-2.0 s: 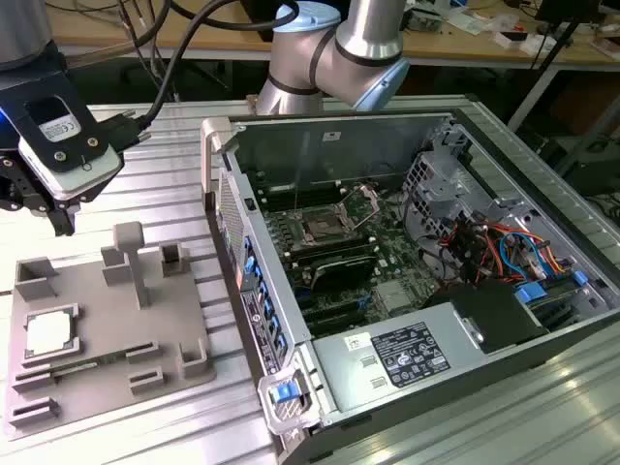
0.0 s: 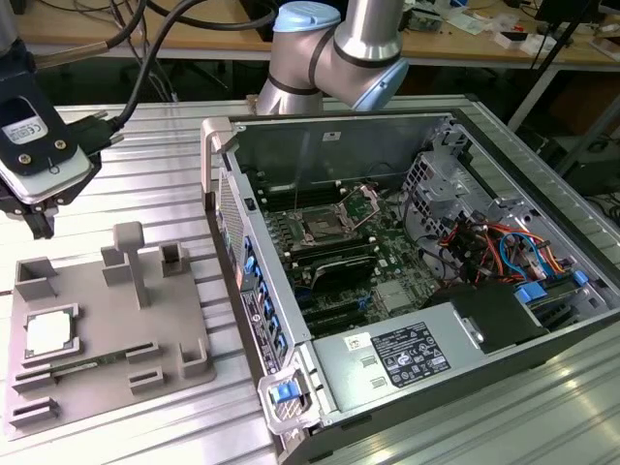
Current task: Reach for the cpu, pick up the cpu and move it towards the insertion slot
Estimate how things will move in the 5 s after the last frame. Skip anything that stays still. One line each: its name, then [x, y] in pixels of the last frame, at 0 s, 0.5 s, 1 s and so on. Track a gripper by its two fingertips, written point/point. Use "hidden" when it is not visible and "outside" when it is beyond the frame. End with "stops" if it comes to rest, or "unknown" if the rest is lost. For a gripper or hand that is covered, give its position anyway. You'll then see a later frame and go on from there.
gripper: [48, 234]/[47, 235] [43, 235]/[42, 235] [38, 236]/[37, 236] [26, 238]/[25, 238] [15, 240]/[15, 240] [6, 242]/[5, 242] [5, 242]/[4, 242] [5, 242]/[4, 242] [8, 242]/[2, 242] [19, 240]/outside [38, 235]/outside

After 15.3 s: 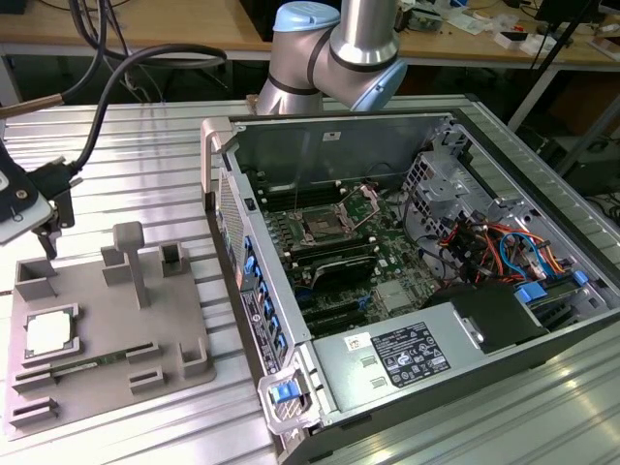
gripper: [52, 255]/outside [52, 256]/outside [53, 258]/outside [55, 260]/outside [55, 261]/outside [56, 262]/outside [56, 263]/outside [57, 264]/outside [57, 265]/outside [59, 269]/outside [61, 274]/outside

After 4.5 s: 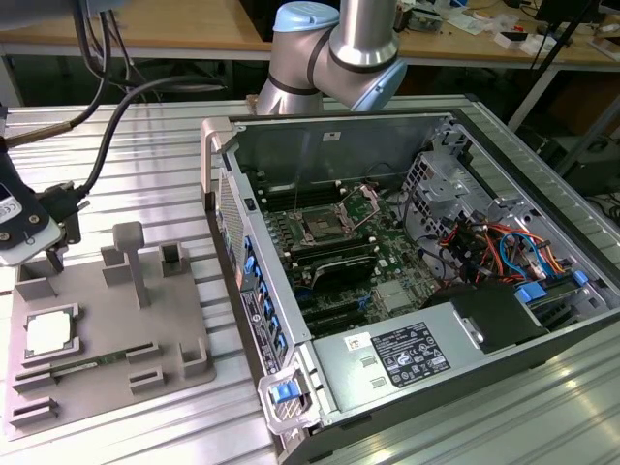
gripper: [59, 269]/outside [61, 274]/outside [62, 278]/outside [63, 281]/outside [64, 282]/outside [67, 290]/[1, 306] [69, 292]/[3, 309] [70, 297]/[6, 314] [72, 299]/[8, 315] [76, 300]/[12, 316] [77, 304]/[14, 320]

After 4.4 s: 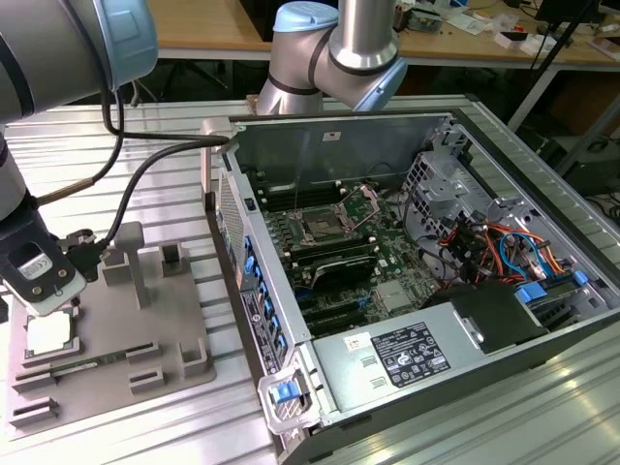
gripper: [76, 300]/[12, 316] [77, 303]/[13, 320] [78, 308]/[16, 324] [80, 312]/[18, 328] [81, 313]/[19, 330] [81, 314]/[20, 330] [81, 314]/[20, 330] [82, 316]/[22, 333] [84, 320]/[24, 336] stops

